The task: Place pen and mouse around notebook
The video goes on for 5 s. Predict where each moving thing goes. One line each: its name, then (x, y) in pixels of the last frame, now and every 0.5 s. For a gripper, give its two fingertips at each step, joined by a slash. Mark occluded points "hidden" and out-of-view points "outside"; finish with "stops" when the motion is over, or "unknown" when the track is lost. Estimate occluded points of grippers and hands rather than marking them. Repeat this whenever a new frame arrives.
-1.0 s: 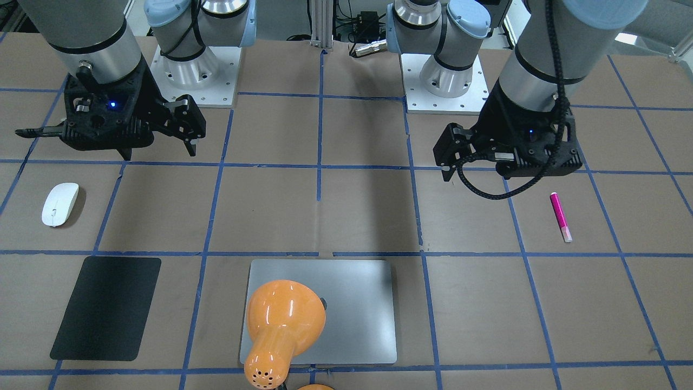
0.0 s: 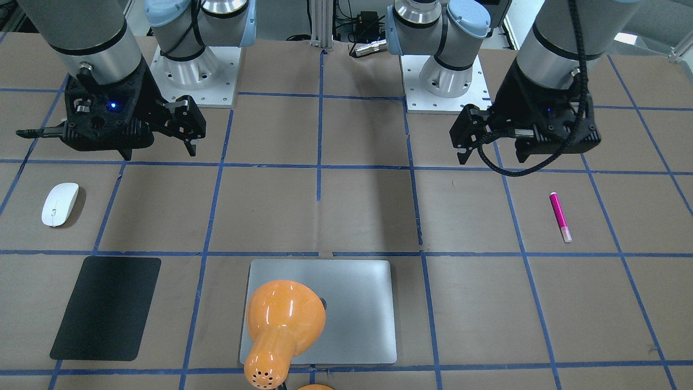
pink pen: (561, 217) (561, 217) (561, 217) (559, 217) (558, 216) (558, 214) (549, 213) (508, 216) (431, 209) (363, 203) (340, 206)
white computer mouse: (61, 204) (61, 204) (61, 204) (59, 204) (58, 205) (56, 204) (55, 212) (57, 252) (79, 283) (102, 296) (106, 295)
robot's left gripper: (518, 159)/(465, 160) (583, 189)/(542, 192) (583, 225)/(547, 221) (578, 226)/(547, 222) (560, 222)/(554, 222) (559, 222)/(554, 221) (559, 217)/(554, 218) (513, 220)/(509, 222) (408, 210)/(405, 214) (342, 198)/(341, 203) (332, 206)/(331, 211)
robot's right gripper: (191, 151)/(133, 155) (145, 163)/(92, 164) (75, 195)/(29, 199) (76, 195)/(35, 198) (81, 199)/(43, 201) (81, 199)/(45, 201) (69, 199)/(43, 200) (73, 242)/(43, 241) (112, 289)/(83, 289) (125, 288)/(91, 289) (115, 284)/(67, 285)

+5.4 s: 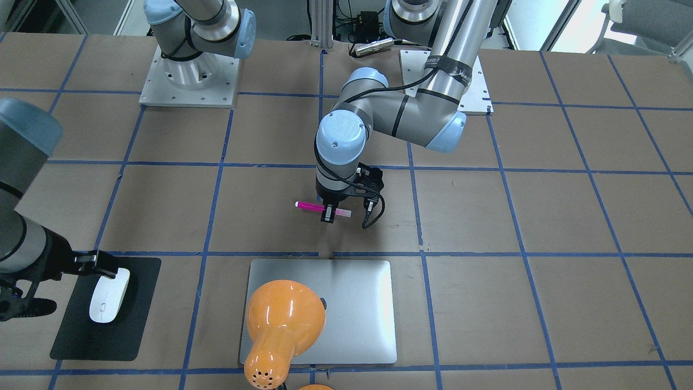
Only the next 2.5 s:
robot's left gripper: (329, 211)/(328, 216) (331, 206)/(327, 222) (371, 182)/(345, 209) (443, 156)/(399, 166) (499, 140)/(449, 139) (505, 138)/(453, 135)
robot's right gripper: (109, 234)/(54, 237) (111, 172)/(48, 177) (139, 165)/(82, 172) (149, 164)/(91, 171) (166, 165)/(109, 172) (180, 158)/(120, 164)

